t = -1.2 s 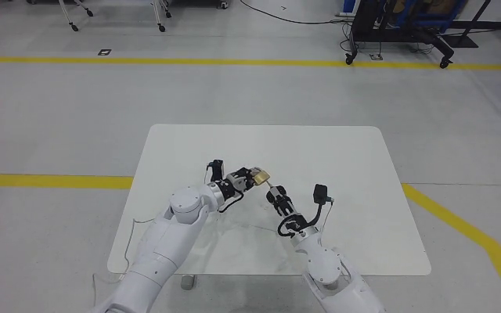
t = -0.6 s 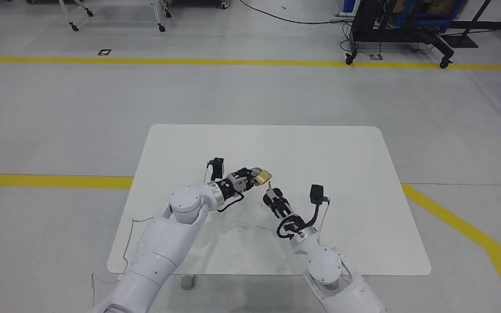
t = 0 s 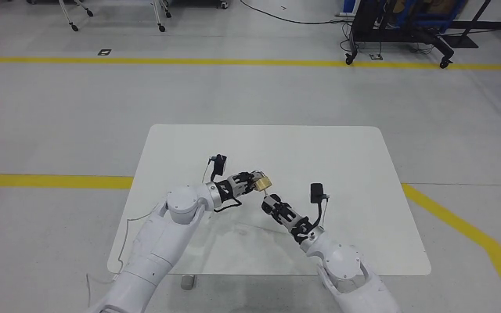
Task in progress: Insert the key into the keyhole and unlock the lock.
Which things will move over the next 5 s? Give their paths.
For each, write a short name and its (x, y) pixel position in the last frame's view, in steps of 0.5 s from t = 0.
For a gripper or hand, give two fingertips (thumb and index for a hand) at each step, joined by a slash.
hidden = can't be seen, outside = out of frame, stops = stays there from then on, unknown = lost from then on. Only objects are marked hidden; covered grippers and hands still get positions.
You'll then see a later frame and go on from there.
small silver key: (266, 194) (267, 194) (268, 194) (266, 196) (267, 197) (270, 198) (270, 197) (270, 194) (268, 190) (262, 185) (266, 184)
robot's left gripper: (265, 175)/(265, 174) (264, 174)/(264, 173) (265, 175)/(265, 175) (265, 175)/(265, 174) (268, 178)/(268, 177) (270, 181)/(270, 181) (273, 185)/(273, 185) (271, 183)/(271, 183) (263, 174)/(264, 174) stops
robot's right gripper: (265, 197)/(265, 197) (267, 196)/(267, 196) (265, 197)/(265, 197) (264, 200)/(264, 200) (264, 200)/(264, 200) (267, 199)/(267, 199) (269, 198)/(269, 198) (269, 190)/(273, 201) (275, 185)/(279, 204) (298, 173)/(283, 187) (270, 179)/(270, 179)

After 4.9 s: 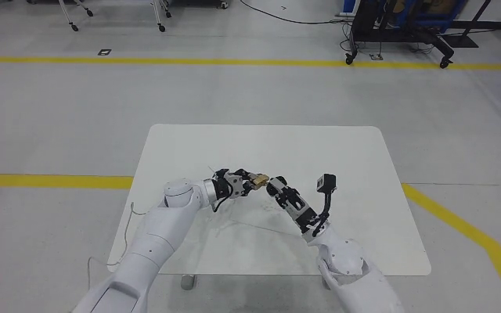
brass padlock: (258, 180) (258, 178) (259, 174) (262, 178) (263, 178) (264, 176) (264, 174) (266, 188) (271, 196) stops
small silver key: (265, 184) (266, 183) (265, 181) (267, 186) (269, 186) (273, 183) (272, 182) (269, 199) (278, 205) stops
robot's left gripper: (264, 176)/(264, 175) (266, 174)/(266, 174) (265, 169)/(265, 169) (268, 173)/(268, 172) (270, 174)/(270, 174) (270, 172)/(270, 171) (266, 167)/(266, 167) (269, 177)/(269, 177) (268, 191)/(268, 191) (258, 195)/(282, 187) (241, 160)/(275, 167)
robot's right gripper: (271, 178)/(271, 178) (270, 178)/(270, 178) (276, 180)/(269, 187) (274, 178)/(265, 189) (269, 183)/(269, 184) (273, 181)/(272, 182) (275, 180)/(273, 182) (315, 167)/(295, 194) (340, 166)/(322, 189) (340, 166)/(322, 189) (395, 148)/(364, 167)

